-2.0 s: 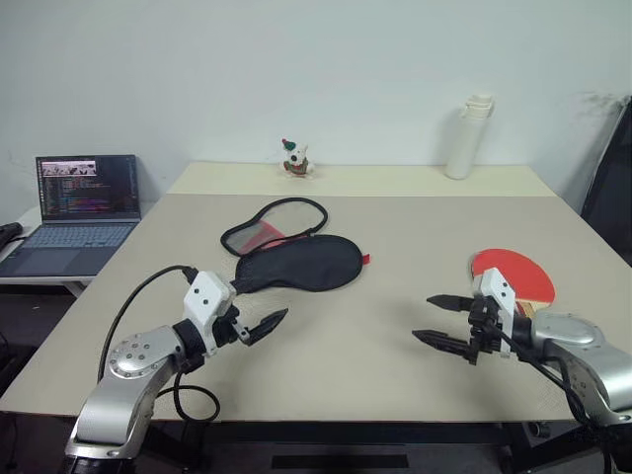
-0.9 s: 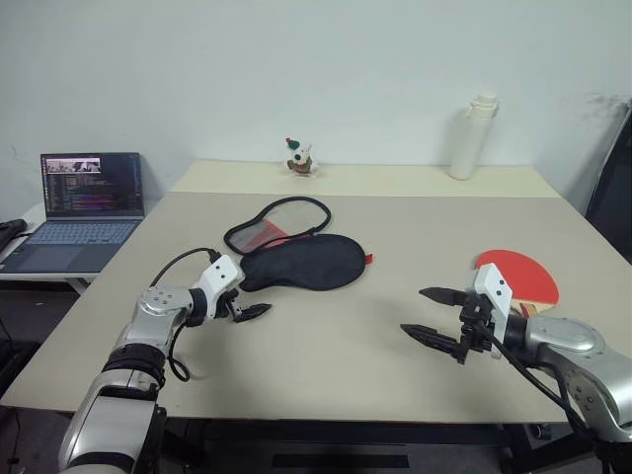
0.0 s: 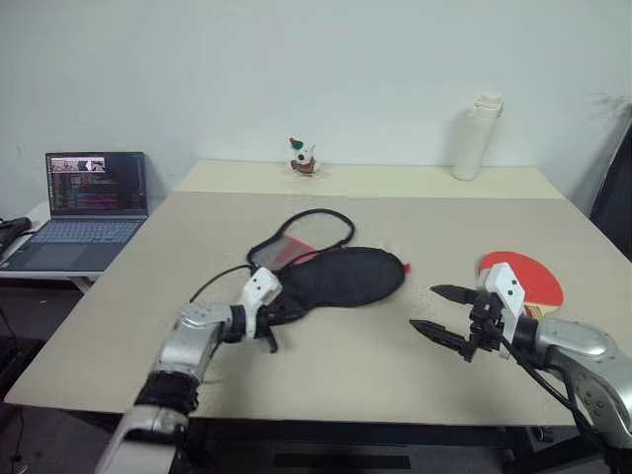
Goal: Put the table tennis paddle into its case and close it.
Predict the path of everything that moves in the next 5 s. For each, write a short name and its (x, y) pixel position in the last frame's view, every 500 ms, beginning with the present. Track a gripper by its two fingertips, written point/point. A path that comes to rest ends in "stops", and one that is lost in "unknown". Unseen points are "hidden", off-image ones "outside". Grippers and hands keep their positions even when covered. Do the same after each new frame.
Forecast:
red and black paddle case: (324, 264) (341, 266) (338, 271) (339, 273) (339, 273) (337, 272) (341, 275) (356, 281) (370, 287) stops
left gripper: (300, 309)/(306, 314) (347, 308)/(351, 312) (347, 290)/(369, 310) (287, 274)/(308, 300) (272, 269)/(292, 296) (274, 267)/(293, 295) (278, 268)/(297, 296) (280, 271)/(301, 299) (283, 274)/(304, 302) (297, 276)/(315, 308) (316, 274)/(331, 312)
right gripper: (430, 287)/(409, 321) (432, 294)/(412, 329) (432, 293)/(410, 323) (399, 303)/(373, 320) (372, 310)/(352, 319) (355, 308)/(347, 313) (362, 307)/(359, 311) (394, 308)/(391, 312) (425, 309)/(422, 313) (461, 279)/(444, 287) (499, 275)/(470, 286)

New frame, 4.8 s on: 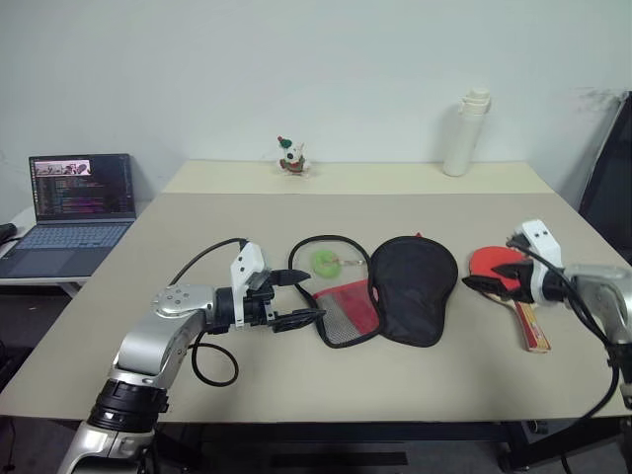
red table tennis paddle: (515, 286) (515, 286) (510, 284) (501, 268) (438, 256) (408, 264) (405, 275) stops
red and black paddle case: (373, 290) (373, 290) (373, 290) (373, 290) (373, 290) (368, 290) (365, 289) (365, 289) (365, 289) (372, 289) (395, 286)
left gripper: (311, 276)/(327, 312) (326, 271)/(338, 311) (328, 272)/(340, 312) (321, 275)/(334, 314) (315, 277)/(329, 316) (313, 278)/(327, 316) (313, 277)/(327, 316) (306, 281)/(323, 318) (292, 289)/(301, 305) (304, 284)/(308, 287) (361, 258)/(364, 261)
right gripper: (491, 269)/(461, 279) (514, 287)/(487, 299) (514, 301)/(499, 307) (508, 291)/(499, 295) (448, 285)/(439, 288) (417, 293)/(408, 296) (419, 296)/(404, 300) (408, 268)/(378, 275) (407, 272)/(382, 295) (417, 277)/(395, 309) (453, 280)/(426, 303)

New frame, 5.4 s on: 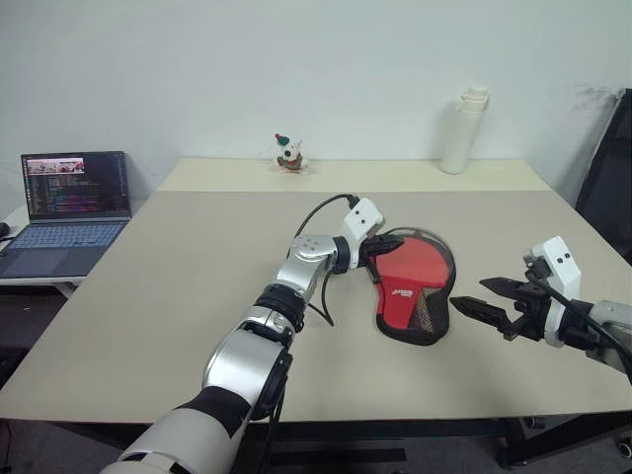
red table tennis paddle: (411, 276) (411, 276) (405, 275) (389, 276) (369, 293) (354, 322) stops
red and black paddle case: (413, 284) (412, 285) (406, 285) (391, 285) (372, 303) (355, 336) (359, 339) stops
green plush zipper pull: hidden hidden (320, 263) (309, 263) (303, 267) (306, 274) stops
left gripper: (402, 238)/(405, 242) (356, 254)/(359, 257) (327, 266)/(330, 269) (312, 289)/(315, 292) (294, 325)/(296, 328) (297, 335)/(299, 338) (298, 331)/(300, 334) (289, 294)/(295, 301) (288, 264)/(306, 276) (295, 262)/(314, 274) (302, 269)/(312, 276)
right gripper: (479, 281)/(449, 299) (463, 288)/(433, 298) (438, 292)/(418, 297) (407, 296)/(403, 300) (389, 315)/(385, 319) (376, 347)/(372, 352) (383, 353)/(378, 357) (406, 335)/(389, 345) (417, 317)/(391, 332) (399, 312)/(373, 330) (375, 310)/(349, 331)

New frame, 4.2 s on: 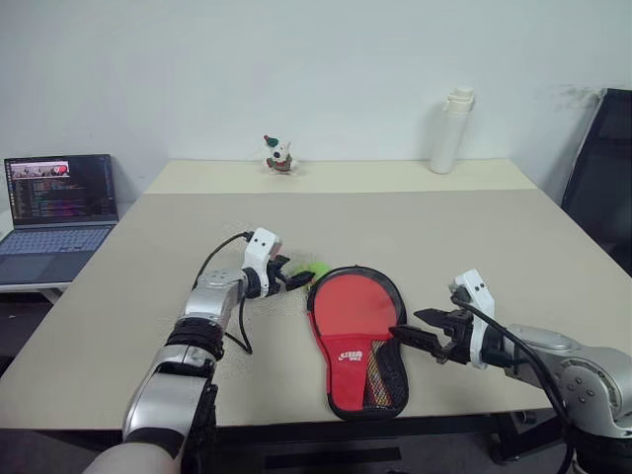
green plush zipper pull: (310, 275) (310, 274) (310, 274) (311, 272) hidden (401, 253) hidden (407, 273) stops
left gripper: (290, 259)/(315, 274) (297, 265)/(313, 275) (304, 271)/(311, 276) (319, 270)/(322, 273) (347, 264)/(350, 267) (384, 261)/(387, 264) (400, 272)/(408, 278) (383, 231)/(400, 243) (352, 256)/(363, 279) (350, 284)/(360, 311) (356, 293)/(365, 321)
right gripper: (414, 313)/(388, 329) (389, 311)/(363, 330) (365, 309)/(339, 332) (359, 312)/(333, 338) (364, 323)/(337, 350) (369, 331)/(342, 360) (367, 330)/(341, 359) (367, 323)/(343, 351) (412, 275)/(386, 294) (420, 257)/(398, 270) (412, 266)/(402, 272)

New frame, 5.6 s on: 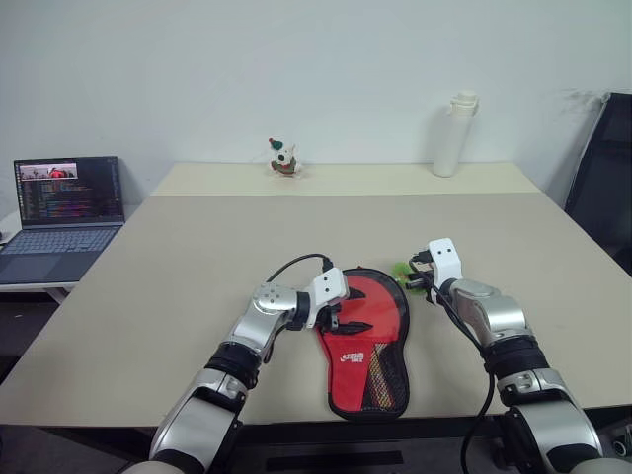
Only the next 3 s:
red table tennis paddle: (360, 325) (363, 326) (369, 329) (373, 331) stops
red and black paddle case: (362, 340) (366, 342) (373, 345) (377, 347) stops
green plush zipper pull: (408, 277) (419, 280) (444, 313) (460, 369) (453, 428) (431, 458) (416, 461)
left gripper: (366, 295)/(373, 327) (371, 296)/(379, 327) (379, 298)/(387, 328) (388, 299)/(397, 329) stops
right gripper: (409, 276)/(405, 284) (426, 279)/(423, 289) (451, 309)/(447, 314) (459, 363)/(456, 368) (454, 427)/(450, 434) (444, 446)/(440, 463) (432, 406)/(428, 443)

